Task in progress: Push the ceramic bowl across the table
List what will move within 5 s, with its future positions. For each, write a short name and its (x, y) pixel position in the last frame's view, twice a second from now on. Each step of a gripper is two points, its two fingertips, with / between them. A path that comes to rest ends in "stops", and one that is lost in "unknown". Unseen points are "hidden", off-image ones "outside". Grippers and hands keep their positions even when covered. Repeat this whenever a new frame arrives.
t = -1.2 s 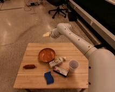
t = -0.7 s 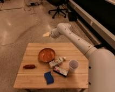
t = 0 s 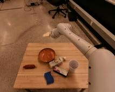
orange-brown ceramic bowl: (47, 55) (47, 55) (47, 55) (47, 55) (47, 55) (47, 55) (48, 54) (50, 53) (54, 51) (58, 49) (61, 48)
robot's right gripper: (52, 40)/(43, 37) (52, 40)/(43, 37) (52, 40)/(43, 38) (51, 45)/(41, 44) (49, 49)/(39, 50) (49, 52)/(39, 53) (51, 51)/(41, 52) (54, 50)/(44, 50) (58, 49)/(49, 49) (62, 48)/(53, 48) (67, 48)/(58, 47)

